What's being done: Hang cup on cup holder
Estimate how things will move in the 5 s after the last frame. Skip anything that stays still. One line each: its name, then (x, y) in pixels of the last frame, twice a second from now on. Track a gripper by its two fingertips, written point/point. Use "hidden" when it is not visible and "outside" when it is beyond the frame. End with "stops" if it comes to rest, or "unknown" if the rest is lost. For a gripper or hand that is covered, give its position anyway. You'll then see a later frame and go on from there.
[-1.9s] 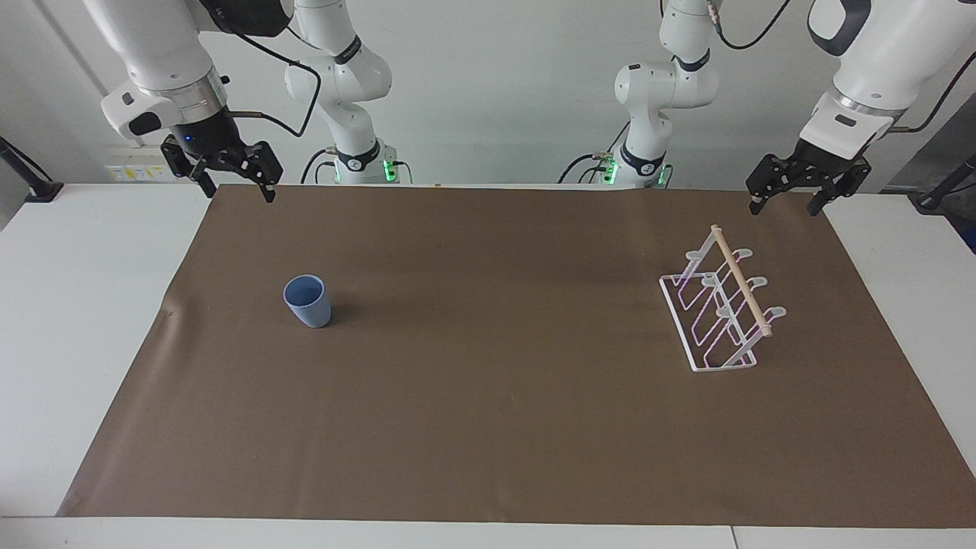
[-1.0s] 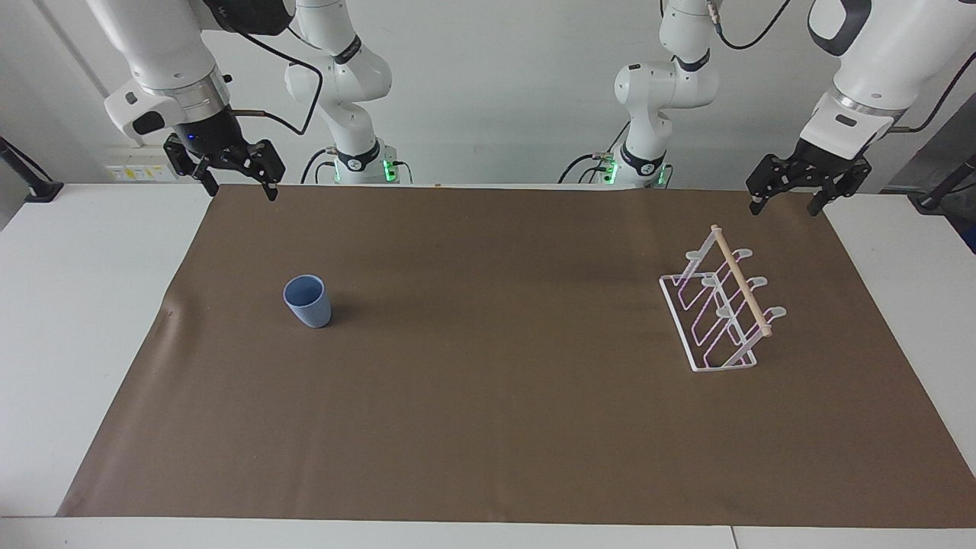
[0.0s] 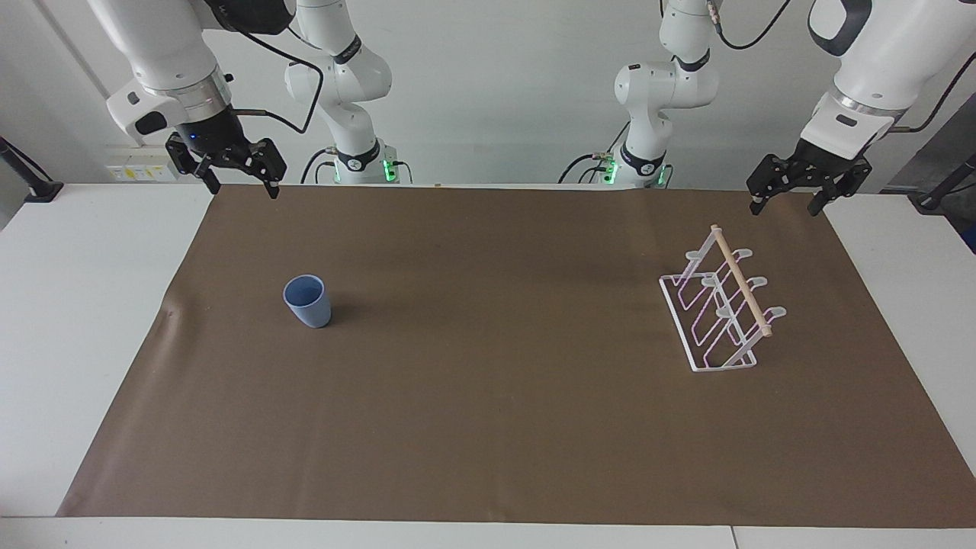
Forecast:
robot's right gripper: (218, 190)/(273, 194) (220, 190)/(274, 195) (220, 191)/(274, 195) (220, 190)/(274, 194) (221, 201)/(276, 202) (245, 250)/(296, 245) (255, 292)/(300, 280) (255, 302)/(300, 289) (265, 303)/(301, 292) (281, 303)/(293, 300) (290, 296)/(292, 296)

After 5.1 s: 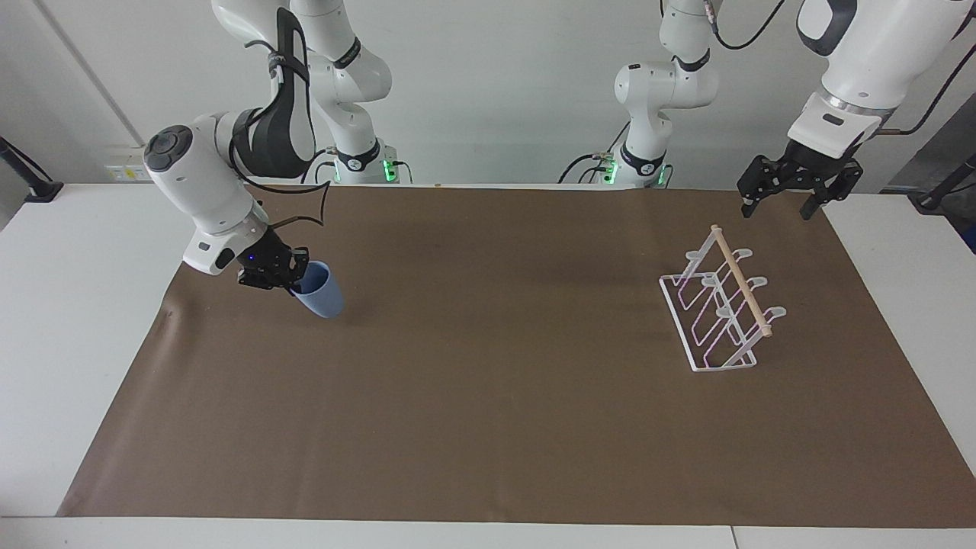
blue plastic cup: (316, 288) (360, 263) (408, 227) (452, 206) (482, 187) (490, 181) stops
robot's left gripper: (749, 213)/(804, 214) (720, 210)/(776, 217) (683, 212)/(733, 238) (616, 202)/(643, 238) (552, 183)/(566, 217) (541, 178)/(552, 212) (513, 165)/(526, 198) (507, 164)/(521, 197) (499, 164)/(516, 195) stops
robot's right gripper: (295, 292)/(297, 291) (340, 271)/(341, 270) (389, 237)/(390, 236) (440, 218)/(440, 217) (469, 197)/(470, 196) (471, 195)/(471, 194) stops

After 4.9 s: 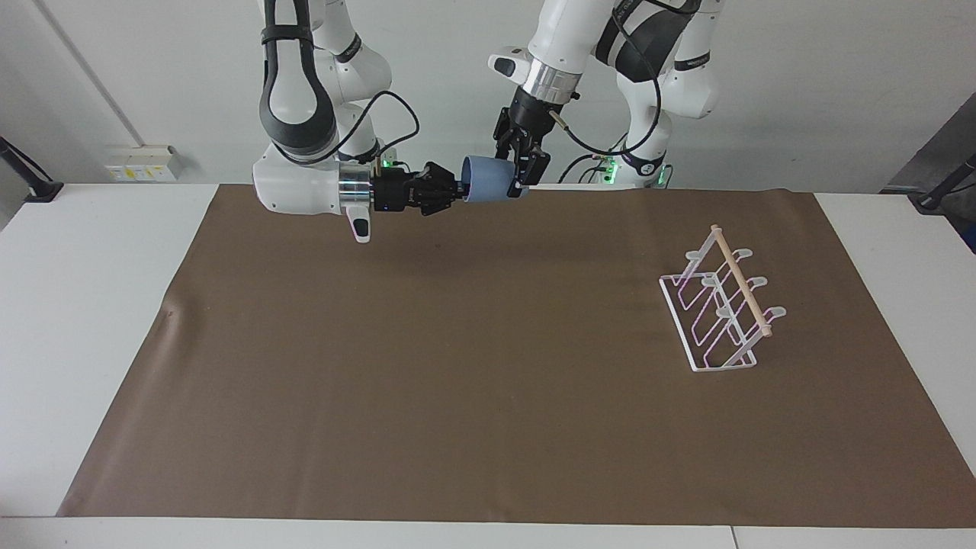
blue plastic cup: (494, 178) (501, 183) (562, 209) (623, 214) (692, 222) (713, 209) (724, 209) (736, 212) (740, 238) (741, 276) (733, 289)
robot's left gripper: (497, 170)/(512, 195) (503, 172)/(520, 197) (566, 196)/(589, 220) (625, 198)/(651, 218) (697, 204)/(726, 222) (717, 192)/(747, 209) (732, 190)/(761, 208) (743, 189)/(771, 206) (736, 222)/(756, 245) (753, 254)/(767, 280) (741, 272)/(751, 299)
robot's right gripper: (477, 192)/(477, 191) (462, 205)/(468, 185) (392, 243)/(414, 223) (332, 276)/(370, 266) (279, 269)/(326, 261) (227, 220)/(279, 219) (211, 188)/(266, 190) stops

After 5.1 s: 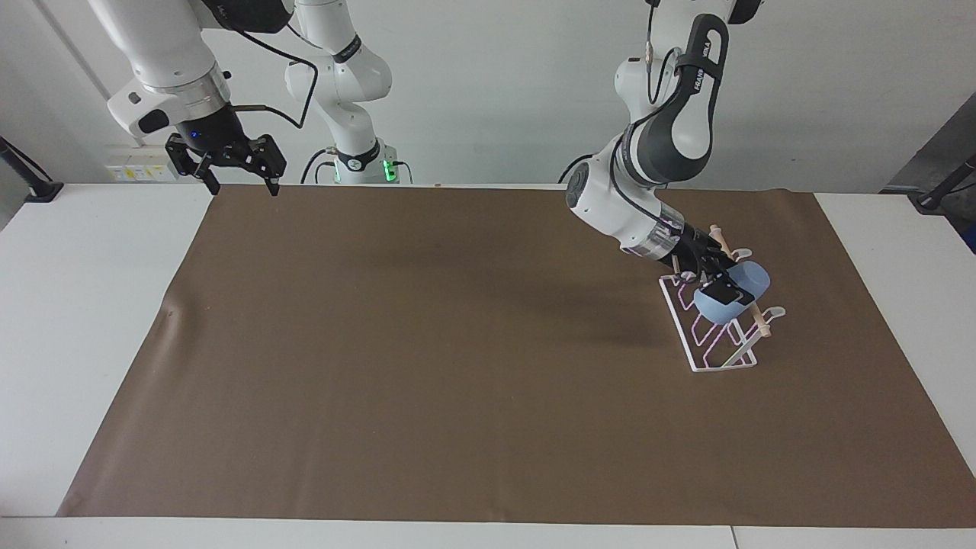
blue plastic cup: (730, 291) (729, 298) (720, 326) (705, 323) stops
robot's left gripper: (740, 272)/(751, 299) (737, 278)/(747, 305) (732, 274)/(745, 308) (713, 264)/(740, 294) (691, 241)/(741, 260) (711, 211)/(767, 222) (735, 205)/(791, 210) (768, 197)/(823, 199) (765, 197)/(820, 200) (766, 196)/(821, 198) (756, 189)/(812, 193)

